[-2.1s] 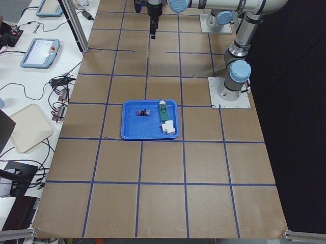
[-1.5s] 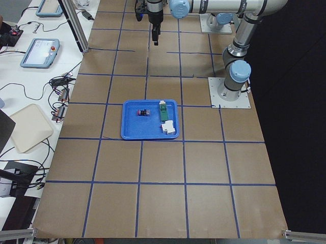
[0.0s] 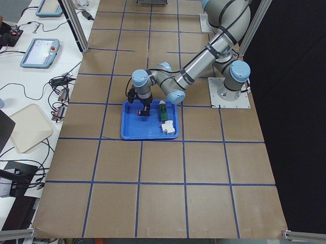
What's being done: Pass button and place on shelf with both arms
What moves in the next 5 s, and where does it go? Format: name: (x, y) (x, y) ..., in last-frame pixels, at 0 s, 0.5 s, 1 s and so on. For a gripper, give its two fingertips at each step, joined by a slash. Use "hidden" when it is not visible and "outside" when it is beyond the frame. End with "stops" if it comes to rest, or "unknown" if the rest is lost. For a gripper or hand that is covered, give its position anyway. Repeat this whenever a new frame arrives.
red and black push button: (143, 112) (143, 111) (140, 105) (136, 92) hidden hidden hidden hidden hidden hidden hidden
black robot gripper: (146, 115)/(146, 111) (145, 114)/(145, 110) (142, 107)/(142, 104) (139, 88)/(137, 85) (142, 57)/(139, 55) (145, 29)/(141, 28) (145, 8)/(141, 7) outside outside outside outside

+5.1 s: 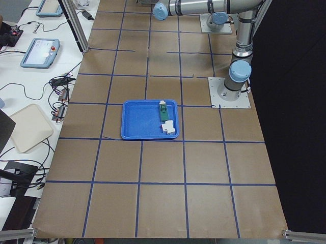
black robot gripper: outside outside outside outside outside outside outside (140, 22)/(138, 18) (144, 30)/(142, 26) (147, 39)/(145, 35) (153, 41)/(151, 38)

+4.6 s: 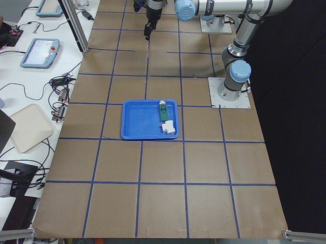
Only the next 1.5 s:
black robot gripper: (148, 40)/(146, 36) (153, 42)/(152, 38) (159, 43)/(159, 40) (158, 44)/(158, 41)

